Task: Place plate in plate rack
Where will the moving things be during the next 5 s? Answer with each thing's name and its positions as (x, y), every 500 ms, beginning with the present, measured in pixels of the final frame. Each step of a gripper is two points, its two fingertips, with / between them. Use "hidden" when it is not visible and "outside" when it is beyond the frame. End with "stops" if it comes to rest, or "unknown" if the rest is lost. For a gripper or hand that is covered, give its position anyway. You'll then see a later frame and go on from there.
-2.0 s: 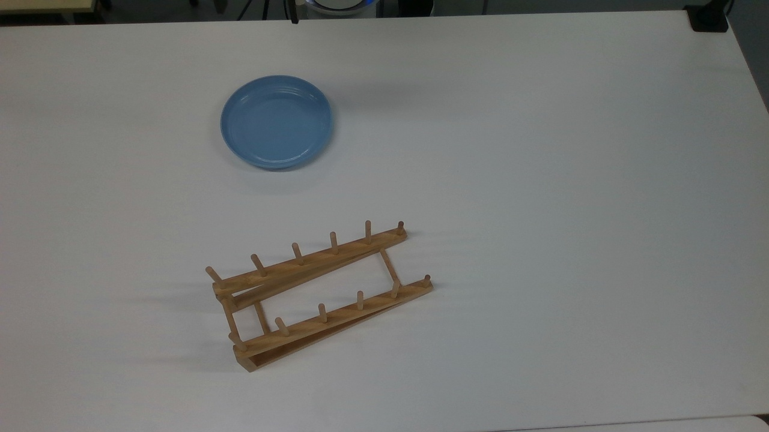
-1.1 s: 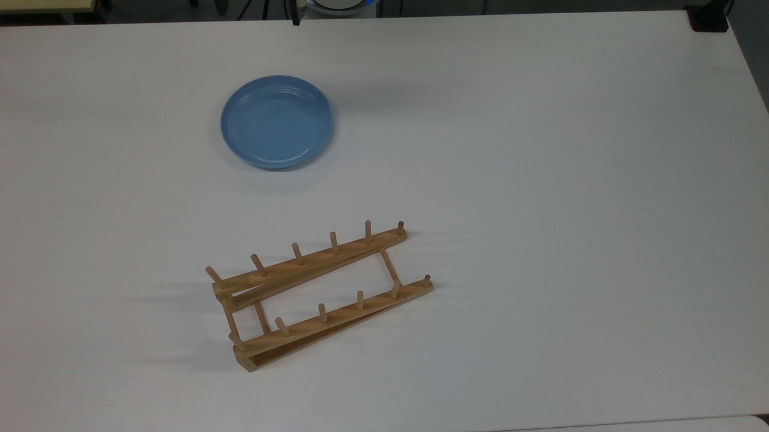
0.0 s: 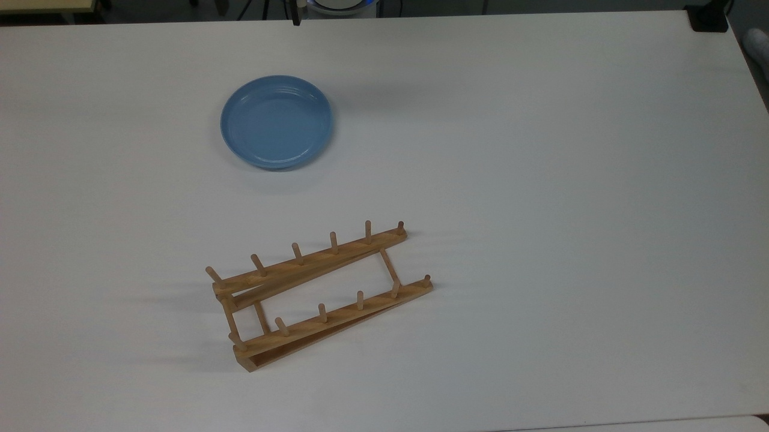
blue plate: (276, 122) (276, 122) (276, 122) (276, 122) (276, 122) (276, 122) (278, 126) (289, 143) (293, 151) (279, 143) (243, 160)
gripper: (227, 12)/(295, 21) (227, 13)/(296, 20) (219, 21)/(288, 13) (201, 56)/(263, 46) (206, 106)/(261, 95) (195, 140)/(246, 130) (210, 148)/(245, 141) (228, 149)/(240, 148) (241, 153)/(246, 152) (215, 132)/(218, 132) (160, 135)/(164, 135)

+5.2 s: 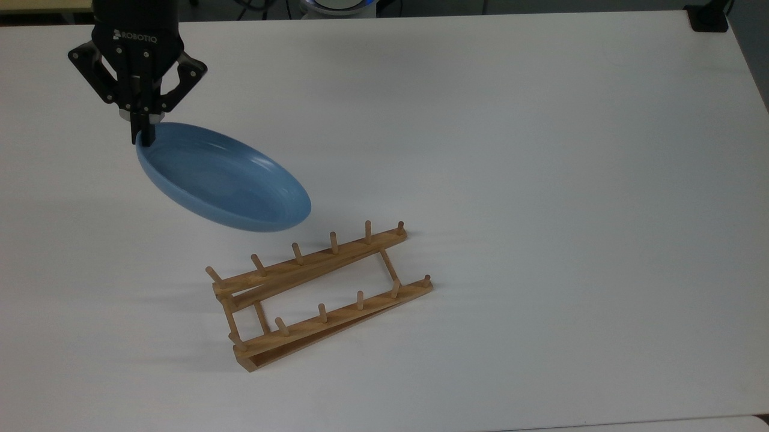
blue plate: (223, 176) (209, 204) (222, 236) (237, 261) (257, 274) (268, 279) stops
gripper: (141, 142)/(145, 142) (131, 150)/(135, 152) (154, 180)/(157, 182) (170, 194)/(173, 196) (213, 213)/(216, 215) (213, 218)/(216, 220) (213, 221)/(216, 223) (216, 222)/(223, 227) (196, 198)/(248, 237) (211, 169)/(262, 214) (261, 90)/(307, 131)

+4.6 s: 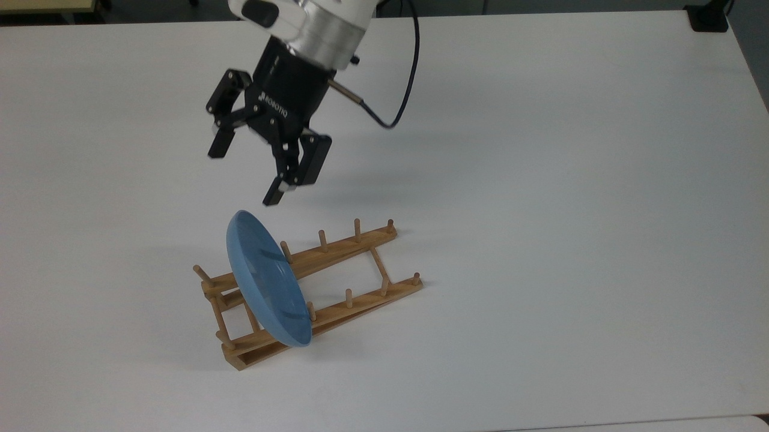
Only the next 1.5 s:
gripper: (216, 159)/(265, 203) (268, 74)/(315, 114) (288, 13)/(345, 40) (246, 23)/(316, 27)

